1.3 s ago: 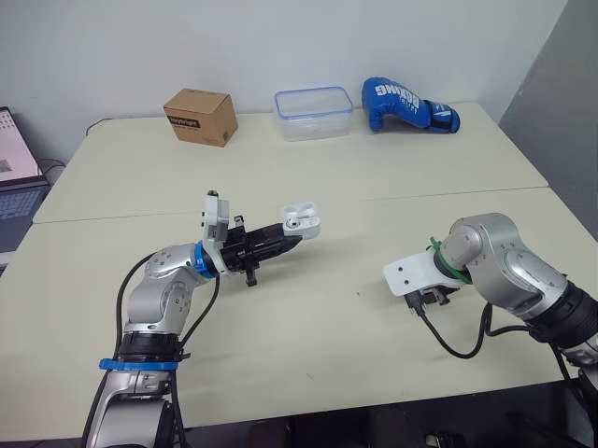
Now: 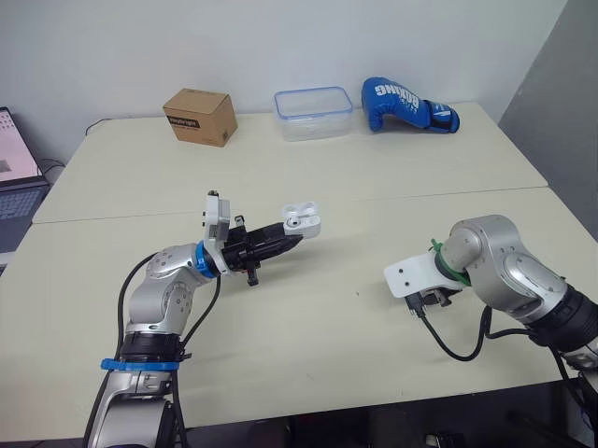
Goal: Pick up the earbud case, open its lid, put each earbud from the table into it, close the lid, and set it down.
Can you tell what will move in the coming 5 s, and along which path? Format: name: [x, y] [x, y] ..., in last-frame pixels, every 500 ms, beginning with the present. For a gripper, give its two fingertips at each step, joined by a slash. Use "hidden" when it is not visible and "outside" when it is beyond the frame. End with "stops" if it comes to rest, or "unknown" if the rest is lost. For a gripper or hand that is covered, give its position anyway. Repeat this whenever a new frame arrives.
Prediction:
white earbud case: [302, 220] [302, 219] [301, 219] [300, 218] [302, 217] [303, 214] [304, 211] [306, 211] [305, 208] [304, 216] [303, 219]
white earbud: [293, 222] [292, 221] [292, 221] [292, 220] [293, 218] [295, 215] [295, 212] [298, 212] [295, 210] [296, 216] [295, 220]
white earbud: hidden hidden hidden [355, 222] [325, 194] [316, 195] [313, 199] [316, 200] [312, 205] [313, 214] [312, 218]
left gripper: [304, 237]/[297, 224] [304, 236]/[297, 223] [303, 235]/[297, 223] [302, 234]/[296, 222] [303, 233]/[297, 220] [304, 229]/[298, 217] [306, 226]/[299, 214] [307, 226]/[301, 214] [306, 223]/[300, 211] [305, 231]/[299, 219] [304, 236]/[298, 222]
right gripper: [405, 290]/[405, 273] [404, 286]/[404, 280] [391, 273]/[392, 265] [350, 227]/[354, 218] [318, 196]/[325, 188] [309, 196]/[317, 187] [306, 200]/[314, 191] [308, 202]/[316, 193] [296, 207]/[320, 182] [312, 183]/[319, 174] [307, 200]/[310, 196]

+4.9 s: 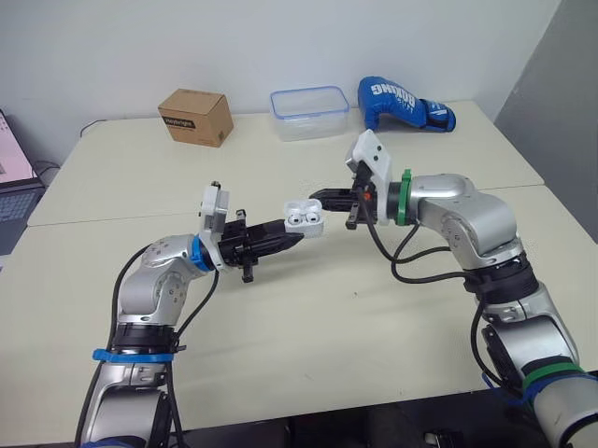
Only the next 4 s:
white earbud case: [304, 218] [303, 221] [303, 225] [301, 232] [305, 254] stops
left gripper: [305, 235]/[298, 221] [304, 237]/[297, 223] [304, 236]/[297, 223] [302, 241]/[296, 231] [307, 260]/[301, 253] [310, 263]/[304, 256] [306, 265]/[298, 257] [278, 284]/[263, 275] [249, 302]/[228, 293]
right gripper: [308, 199]/[311, 195] [302, 203]/[306, 199] [304, 206]/[306, 203] [338, 212]/[340, 210] [360, 229]/[362, 227] [364, 240]/[366, 238] [365, 252]/[366, 249] [364, 276]/[366, 273] [364, 300]/[365, 297]

